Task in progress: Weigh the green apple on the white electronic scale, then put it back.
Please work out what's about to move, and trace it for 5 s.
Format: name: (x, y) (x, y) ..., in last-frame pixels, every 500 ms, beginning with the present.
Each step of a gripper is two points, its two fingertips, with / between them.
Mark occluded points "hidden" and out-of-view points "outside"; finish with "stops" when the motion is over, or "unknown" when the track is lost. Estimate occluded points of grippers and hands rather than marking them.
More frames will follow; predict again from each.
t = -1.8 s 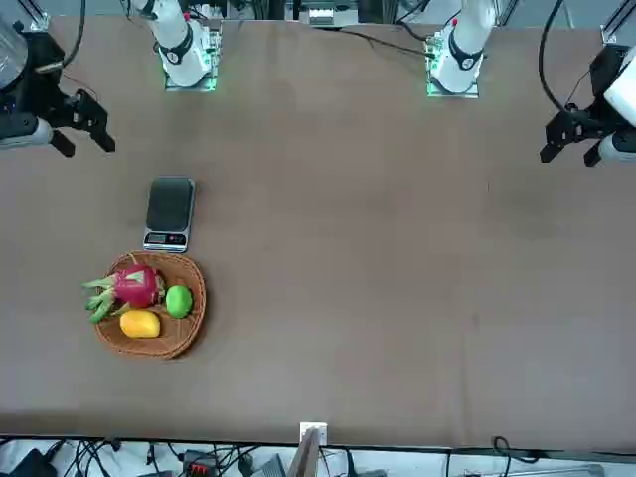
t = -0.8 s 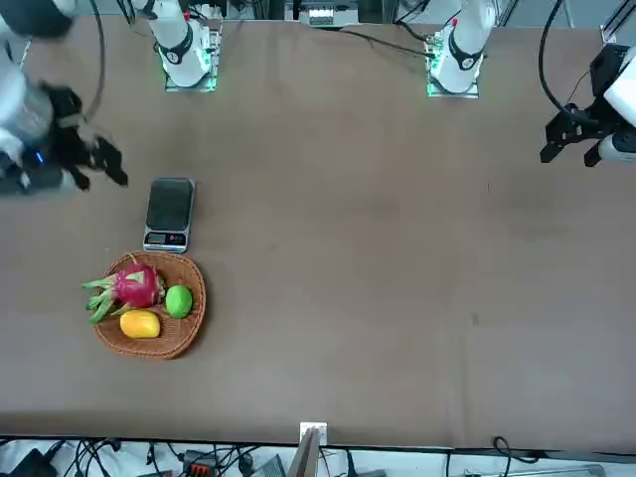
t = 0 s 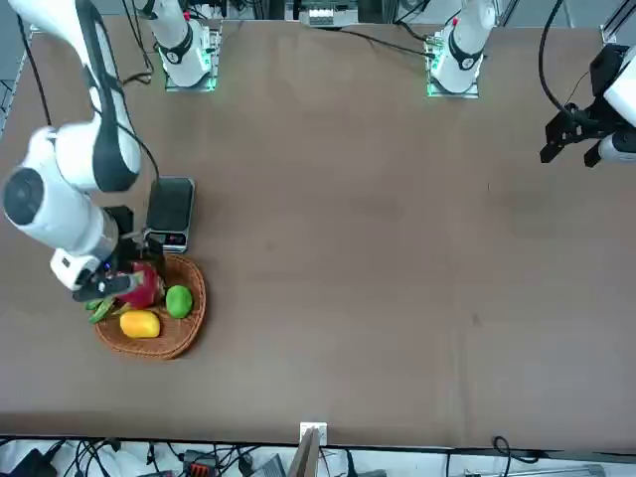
green apple: (179, 301) (179, 301) (179, 301) (179, 301) (179, 302) (178, 302) (172, 282) (161, 242) (159, 216) (164, 206) (163, 206)
left gripper: (134, 275)/(163, 269) (152, 297)/(178, 290) (161, 303)/(186, 296) (167, 306)/(191, 299) (169, 307)/(193, 300) (168, 307)/(191, 301) (161, 286)/(184, 280) (151, 245)/(173, 239) (148, 220)/(170, 214) (154, 210)/(175, 205) (154, 211)/(175, 206)

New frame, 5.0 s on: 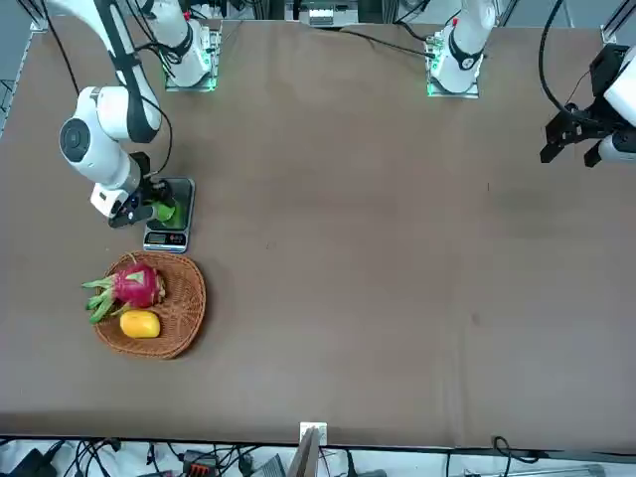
left gripper: (154, 211)/(175, 206) (151, 212)/(174, 207) (140, 213)/(166, 209) (115, 204)/(146, 199) (78, 180)/(115, 173) (57, 158)/(97, 150) (55, 151)/(95, 143) (79, 169)/(116, 162) (118, 196)/(148, 190) (136, 204)/(162, 198) (146, 207)/(170, 200)

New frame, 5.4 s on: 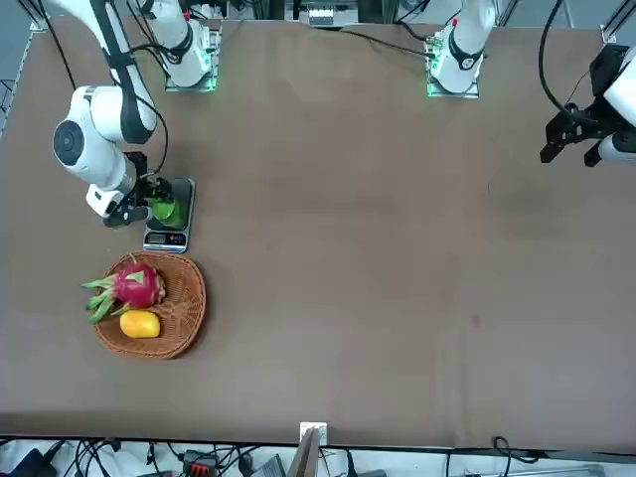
green apple: (162, 203) (162, 204) (159, 207) (149, 219) (153, 259) (169, 294) (176, 304) stops
left gripper: (150, 209)/(173, 202) (153, 210)/(174, 203) (150, 211)/(171, 205) (138, 223)/(162, 217) (141, 262)/(166, 255) (157, 298)/(181, 291) (165, 309)/(189, 302) (165, 312)/(190, 305) (164, 315)/(190, 308) (135, 307)/(166, 298) (107, 268)/(142, 259)

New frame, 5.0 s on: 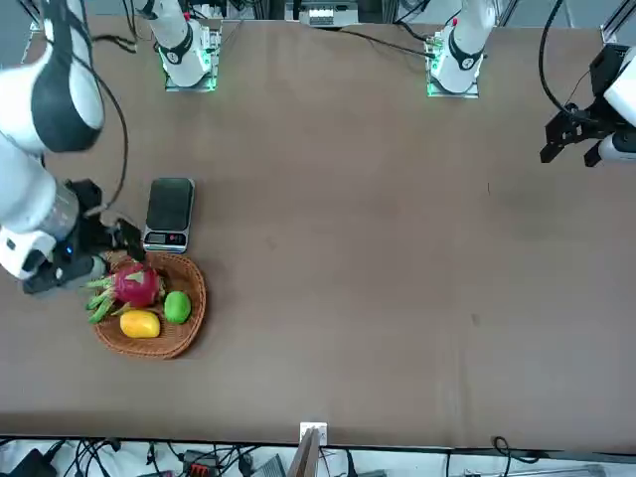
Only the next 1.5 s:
left gripper: (107, 268)/(142, 259) (85, 224)/(125, 212) (57, 177)/(101, 167) (45, 156)/(90, 146)

